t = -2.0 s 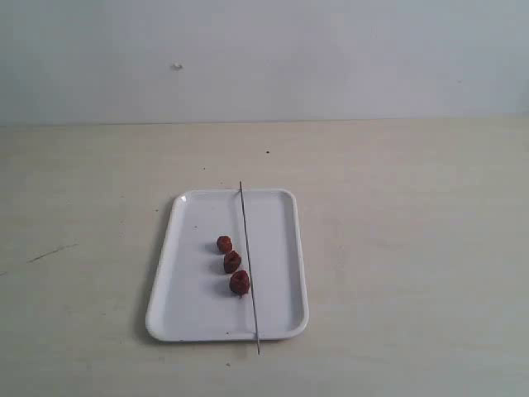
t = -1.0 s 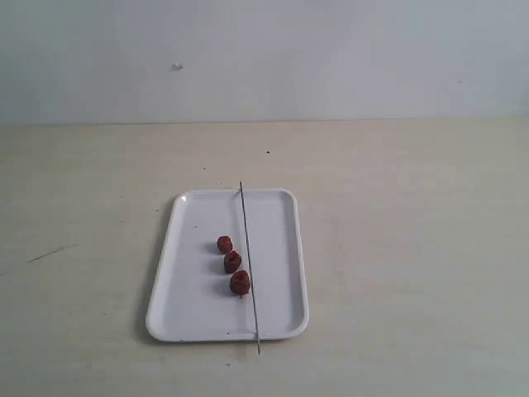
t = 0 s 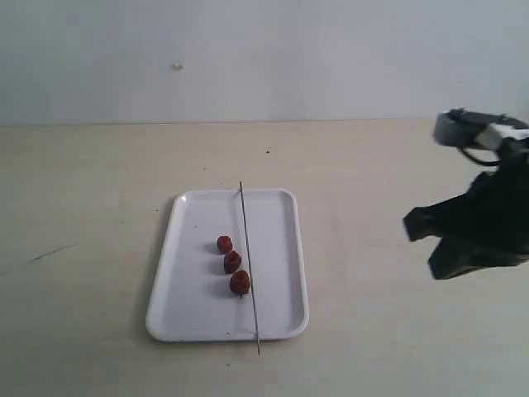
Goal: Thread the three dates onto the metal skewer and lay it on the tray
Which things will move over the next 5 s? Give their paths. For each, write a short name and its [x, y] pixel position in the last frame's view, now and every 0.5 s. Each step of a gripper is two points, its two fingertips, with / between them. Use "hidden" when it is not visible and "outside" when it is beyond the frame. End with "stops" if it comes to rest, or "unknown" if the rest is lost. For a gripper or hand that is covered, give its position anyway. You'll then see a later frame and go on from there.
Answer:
thin metal skewer: [250, 265] [250, 265] [250, 265] [250, 265] [250, 265] [252, 265] [253, 265] [255, 265] [258, 259] [298, 222] [341, 241]
right gripper: [433, 273]/[441, 275] [336, 282]/[345, 281] [278, 296]/[287, 293] [263, 312]/[280, 306] [252, 312]/[279, 305] [253, 312]/[277, 307] [254, 312]/[275, 309] [262, 313]/[269, 311] [260, 307]/[268, 305] [311, 262]/[319, 260] [362, 292]/[370, 288]

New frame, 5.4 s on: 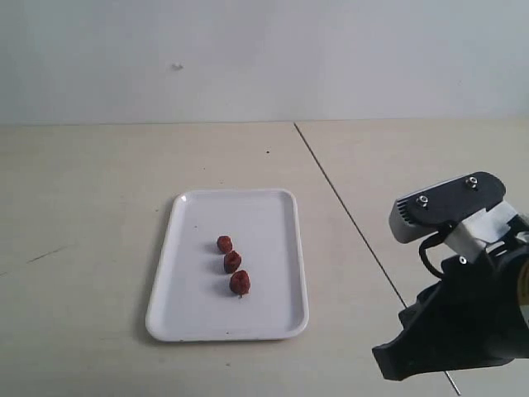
thin metal skewer: [375, 256] [362, 243] [311, 145] [364, 78] [356, 133] [345, 164] [339, 166] [336, 167] stops
left gripper: outside outside outside outside [179, 184]/[191, 181] [185, 199]/[199, 191] [195, 224]/[214, 207] [213, 240]/[232, 219] [203, 243]/[227, 217] [207, 258]/[232, 234] [211, 257]/[235, 237]
right gripper: [403, 316]/[411, 310] [388, 305]/[398, 299] [336, 223]/[345, 216] [393, 148]/[403, 145] [384, 183]/[393, 179] [374, 205]/[382, 200] [370, 206]/[377, 202] stops

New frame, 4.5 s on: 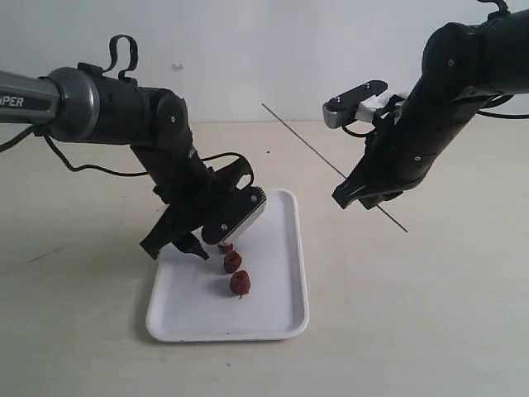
thin metal skewer: [335, 168] [335, 168] [334, 165] [333, 165] [332, 162] [332, 161] [331, 161] [331, 160] [331, 178] [301, 183] [295, 169]
small red date: [224, 244] [224, 244] [226, 245] [228, 244] [229, 244] [229, 244] [230, 244] [234, 226] [205, 158] [182, 110] [178, 98]
left gripper: [207, 258]/[232, 234] [211, 257]/[235, 237] [221, 251]/[231, 240] [224, 251]/[233, 240] [225, 251]/[234, 240] [225, 252]/[234, 240] [226, 252]/[235, 240] [228, 235]/[239, 222] [203, 169]/[206, 153] [182, 123]/[183, 107] [178, 112]/[179, 96]
right gripper: [368, 207]/[375, 203] [368, 207]/[375, 203] [367, 205]/[374, 201] [367, 204]/[374, 200] [365, 203]/[373, 198] [365, 202]/[372, 198] [364, 201]/[371, 197] [364, 201]/[371, 197] [368, 215]/[373, 210] [349, 217]/[347, 210] [353, 215]/[346, 205]

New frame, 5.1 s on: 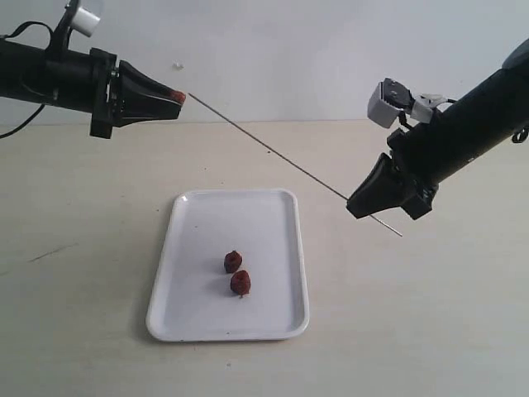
thin metal skewer: [295, 165] [301, 172] [300, 169] [298, 167] [298, 168] [296, 168] [298, 169] [293, 167] [288, 166] [282, 162] [276, 156]
small red date: [178, 98] [179, 96] [181, 96] [192, 98] [196, 98] [195, 107] [194, 109] [203, 117] [216, 129] [216, 126] [216, 123]
left gripper: [178, 112]/[179, 95] [179, 110]/[179, 93] [181, 110]/[182, 93] [192, 112]/[193, 94] [196, 113]/[198, 96] [196, 122]/[198, 104] [195, 124]/[197, 106] [203, 133]/[206, 114] [215, 145]/[219, 126] [216, 144]/[219, 122] [220, 143]/[221, 115]
right gripper: [355, 215]/[348, 204] [360, 221]/[353, 209] [358, 219]/[351, 207] [357, 218]/[350, 207] [359, 219]/[351, 208] [363, 216]/[355, 205] [366, 216]/[358, 205] [362, 213]/[354, 203] [355, 211]/[347, 200] [346, 206]/[339, 195] [338, 202]/[331, 190]

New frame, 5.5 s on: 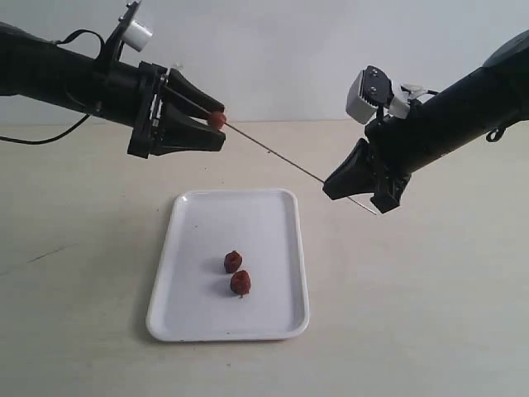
thin metal skewer: [270, 151] [274, 149] [302, 66] [321, 36] [332, 39] stops
small red date: [217, 120] [222, 119] [271, 18] hidden [319, 1] stops
left gripper: [223, 143]/[223, 108] [195, 120]/[191, 87] [179, 141]/[177, 110] [213, 227]/[222, 188] [217, 258]/[239, 215] [222, 272]/[245, 237] [222, 275]/[245, 242] [223, 277]/[245, 246] [223, 279]/[246, 248] [226, 278]/[241, 254] [226, 278]/[239, 257]
right gripper: [331, 198]/[324, 186] [334, 197]/[326, 186] [333, 135]/[329, 123] [338, 108]/[336, 94] [347, 114]/[345, 101] stops

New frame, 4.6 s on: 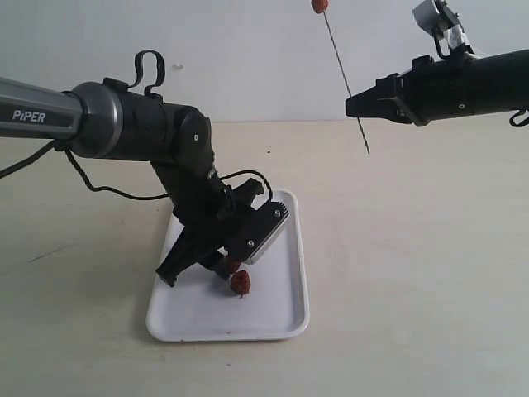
thin metal skewer: [333, 40] [333, 40] [333, 40] [331, 64] [325, 125] [319, 173] [314, 166] [312, 164] [311, 162] [308, 160] [305, 160]
small red date: [320, 5] [320, 5] [320, 5] [311, 31] [288, 97] [269, 147] [265, 140] [264, 136] [263, 136] [261, 135] [258, 137]
dark red date: [232, 262] [232, 262] [233, 263] [224, 234] [198, 160] [179, 100] [183, 93] [190, 83] [203, 86] [212, 93] [222, 106]
left gripper: [226, 278]/[240, 256] [226, 278]/[239, 257] [227, 276]/[239, 258] [219, 245]/[229, 229] [196, 173]/[203, 156] [178, 115]/[183, 97] [184, 109]/[187, 91] [190, 100]/[194, 81] [203, 102]/[206, 84] [212, 111]/[216, 92] [220, 123]/[226, 104]
right gripper: [347, 115]/[345, 101] [347, 115]/[345, 101] [347, 115]/[345, 101] [353, 134]/[350, 120] [369, 182]/[363, 169] [380, 220]/[372, 208] [375, 217]/[367, 203] [374, 215]/[365, 202] [373, 214]/[365, 200] [372, 211]/[364, 198] [371, 209]/[363, 196]

